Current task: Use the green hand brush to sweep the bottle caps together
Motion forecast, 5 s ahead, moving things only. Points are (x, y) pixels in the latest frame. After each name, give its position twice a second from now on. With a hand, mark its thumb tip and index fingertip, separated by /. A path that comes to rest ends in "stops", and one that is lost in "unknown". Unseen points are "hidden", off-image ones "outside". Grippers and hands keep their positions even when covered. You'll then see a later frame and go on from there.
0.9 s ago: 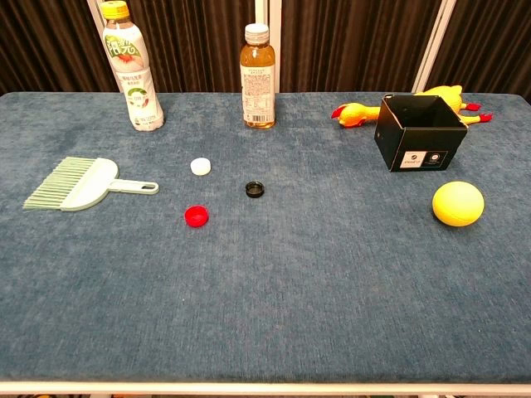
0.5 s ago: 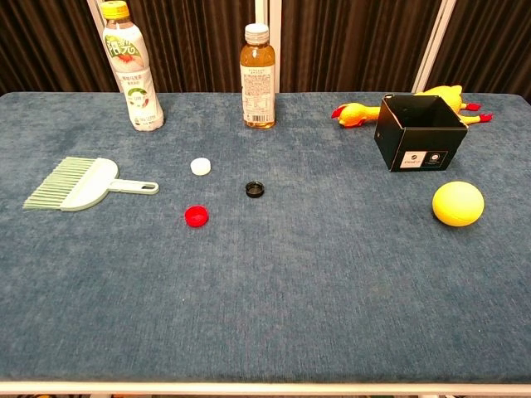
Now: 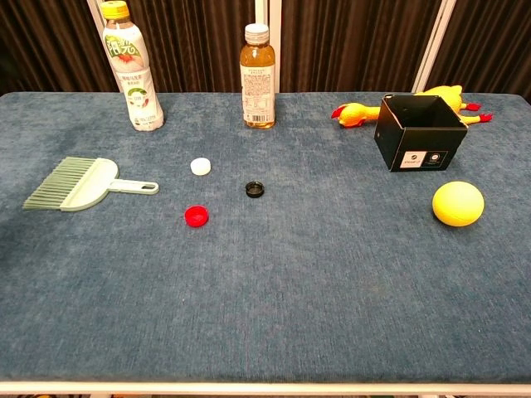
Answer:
green hand brush: (85, 184) (85, 184) (85, 184) (85, 184) (86, 182) (90, 171) (123, 137) (172, 141) (202, 160) (246, 181) (217, 145)
white bottle cap: (201, 167) (201, 167) (201, 167) (201, 167) (201, 167) (201, 167) (201, 167) (201, 167) hidden hidden (244, 193)
red bottle cap: (197, 216) (197, 216) (197, 216) (197, 216) (197, 216) (197, 216) (197, 216) (197, 216) (197, 216) (205, 225) (208, 226)
five-fingered robot hand: outside (108, 190)/(138, 157) (115, 195)/(139, 171) (117, 197)/(135, 178) (120, 192)/(133, 175) (125, 171)/(136, 152) (153, 126)/(161, 108) (201, 129)/(209, 112) (231, 148)/(239, 133) (276, 172)/(288, 154) (243, 125)/(252, 105)

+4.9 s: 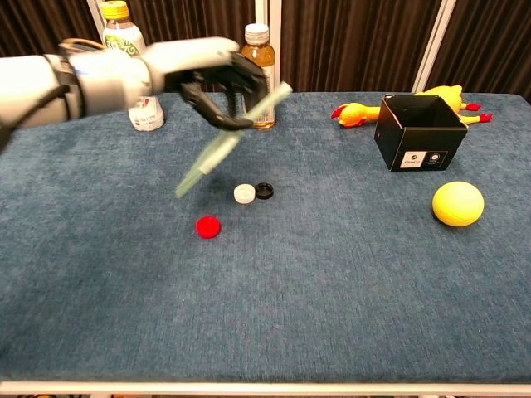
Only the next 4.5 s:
green hand brush: (224, 143) (171, 160) (194, 193) (205, 201) (238, 185) (260, 173) (211, 143) (142, 144) (146, 201) (146, 201)
red bottle cap: (208, 226) (208, 226) (208, 226) (208, 226) hidden (247, 209) stops
five-fingered robot hand: (251, 124)/(260, 104) (198, 135)/(201, 115) (224, 168)/(223, 148) (237, 179)/(235, 158) (268, 164)/(266, 143) (289, 152)/(286, 132) (243, 129)/(242, 106) (173, 146)/(186, 117) (150, 211)/(192, 159) outside

